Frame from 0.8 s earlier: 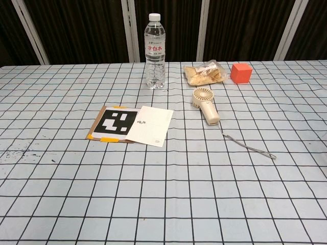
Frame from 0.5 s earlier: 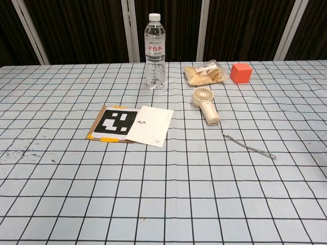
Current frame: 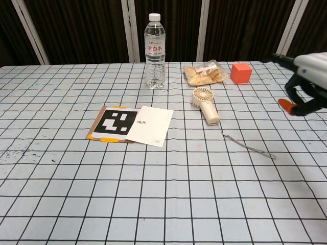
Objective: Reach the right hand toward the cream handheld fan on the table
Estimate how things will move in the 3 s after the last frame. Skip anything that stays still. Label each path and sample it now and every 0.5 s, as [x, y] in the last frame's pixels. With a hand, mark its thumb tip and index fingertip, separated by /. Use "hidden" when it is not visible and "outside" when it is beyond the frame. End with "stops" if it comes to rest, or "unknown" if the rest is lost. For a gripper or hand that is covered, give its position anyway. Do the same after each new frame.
silver robot hand with orange thumb tip: [281, 102]/[262, 61] [229, 125]/[214, 100] [223, 123]/[209, 100] [221, 125]/[207, 101] [222, 128]/[208, 102] [233, 119]/[219, 91] [259, 96]/[244, 60]

